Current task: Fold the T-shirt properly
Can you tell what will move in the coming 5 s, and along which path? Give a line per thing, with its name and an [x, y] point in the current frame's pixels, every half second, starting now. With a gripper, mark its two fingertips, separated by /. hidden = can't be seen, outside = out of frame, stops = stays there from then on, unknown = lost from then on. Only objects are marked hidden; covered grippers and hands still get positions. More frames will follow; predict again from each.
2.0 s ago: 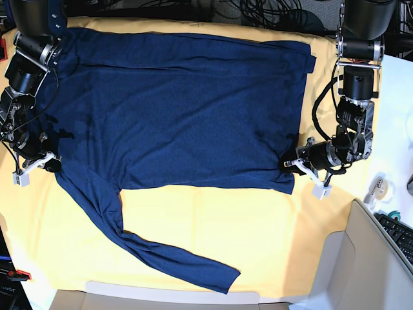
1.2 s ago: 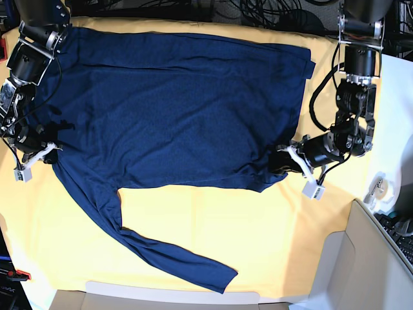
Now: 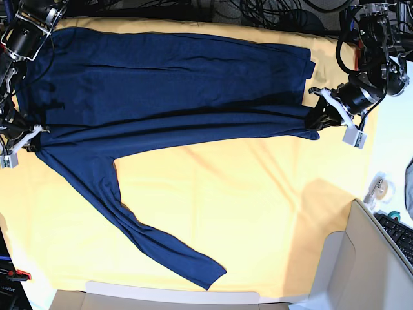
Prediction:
robot's left gripper: [307, 122]/[306, 122] [309, 118]/[309, 117] [310, 121]/[310, 121] [299, 121]/[299, 121] [304, 121]/[296, 119] [308, 123]/[299, 120] [315, 128]/[306, 125] stops
robot's right gripper: [39, 143]/[39, 143] [41, 124]/[40, 124] [43, 114]/[42, 114] [43, 111]/[42, 111] [43, 110]/[42, 110] [47, 109]/[38, 110] [28, 128]/[18, 129] [52, 155]/[38, 153] [86, 174]/[73, 171] [102, 174]/[88, 173] [97, 166]/[96, 166]

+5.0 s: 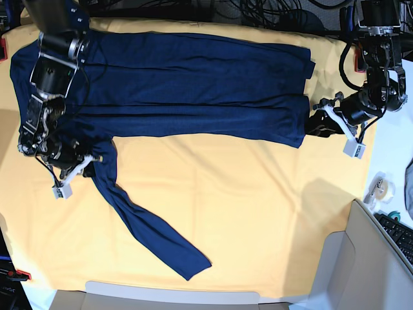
navy long-sleeved T-shirt: [156, 100] [156, 96] [158, 93] [159, 92] stops
robot's left gripper: [314, 129]/[306, 126] [315, 128]/[306, 126] [315, 128]/[306, 126] [311, 128]/[302, 125] [308, 128]/[299, 125] stops
robot's right gripper: [97, 166]/[96, 166] [82, 143]/[81, 144] [95, 104]/[94, 104] [109, 91]/[108, 92] [135, 78]/[123, 87] [113, 123]/[95, 131] [139, 194]/[126, 188] [133, 196]/[122, 186] [143, 197]/[133, 187] [163, 193]/[152, 187] [157, 183]/[156, 182]

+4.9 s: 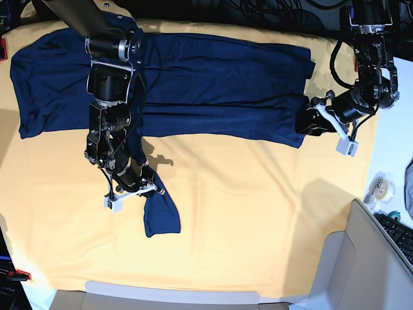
robot's right gripper: [157, 186]/[156, 186] [185, 165]/[184, 165] [237, 117]/[236, 118] [255, 99]/[255, 99] [263, 93]/[249, 107] [224, 126]/[207, 130] [234, 108]/[218, 110] [233, 115]/[230, 115] [267, 102]/[264, 104] [236, 114]/[225, 115] [225, 117]/[215, 115]

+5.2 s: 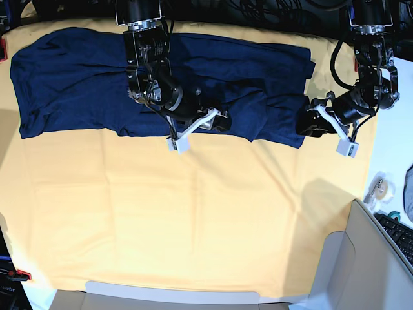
robot's left gripper: [306, 129]/[297, 127] [306, 129]/[297, 126] [306, 129]/[297, 126] [306, 129]/[297, 127] [324, 136]/[315, 135] [324, 132]/[315, 131] [321, 107]/[313, 107] [315, 95]/[303, 93] [309, 95]/[298, 94] [325, 98]/[315, 97] [301, 93]/[291, 92]
robot's right gripper: [229, 119]/[218, 116] [248, 109]/[237, 109] [244, 117]/[243, 117] [290, 91]/[289, 92] [285, 86]/[284, 87] [296, 114]/[285, 121] [195, 157]/[183, 158] [132, 157]/[123, 154] [104, 148]/[95, 143] [105, 148]/[96, 142] [107, 139]/[99, 133]

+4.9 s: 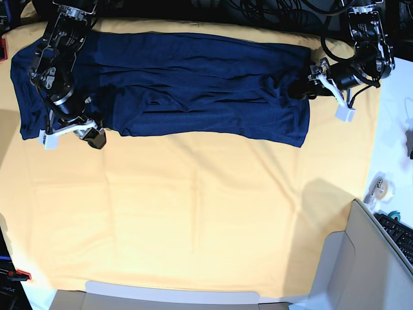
navy long-sleeved T-shirt: [159, 86] [159, 86] [159, 86] [159, 86] [157, 86] [143, 84] [123, 83] [117, 83] stops
robot's left gripper: [301, 92]/[291, 90] [303, 92]/[293, 90] [301, 92]/[290, 91] [282, 91]/[272, 89] [279, 90]/[278, 90] [247, 90]/[246, 89] [185, 92]/[184, 91] [157, 84]/[156, 83] [147, 85]/[146, 83] [144, 85]/[143, 84] [147, 90]/[140, 77]
robot's right gripper: [106, 142]/[98, 136] [107, 139]/[99, 133] [107, 139]/[99, 134] [107, 139]/[99, 134] [107, 139]/[99, 134] [77, 142]/[69, 135] [58, 137]/[52, 129] [57, 135]/[50, 127] stops

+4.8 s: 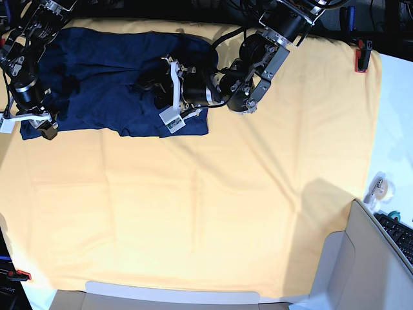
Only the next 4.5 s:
robot's left gripper: [146, 89]/[141, 79] [144, 94]/[137, 78] [183, 111]/[183, 111] [193, 96]/[193, 96] [190, 98]/[190, 98] [180, 109]/[180, 109] [153, 112]/[153, 111] [148, 126]/[148, 125] [178, 103]/[178, 103] [160, 99]/[160, 99]
robot's right gripper: [58, 133]/[51, 126] [58, 133]/[52, 126] [59, 130]/[52, 123] [60, 131]/[53, 123] [60, 128]/[53, 121] [60, 128]/[53, 121] [60, 128]/[53, 120] [60, 128]/[53, 120] [63, 127]/[56, 120] [63, 124]/[57, 117]

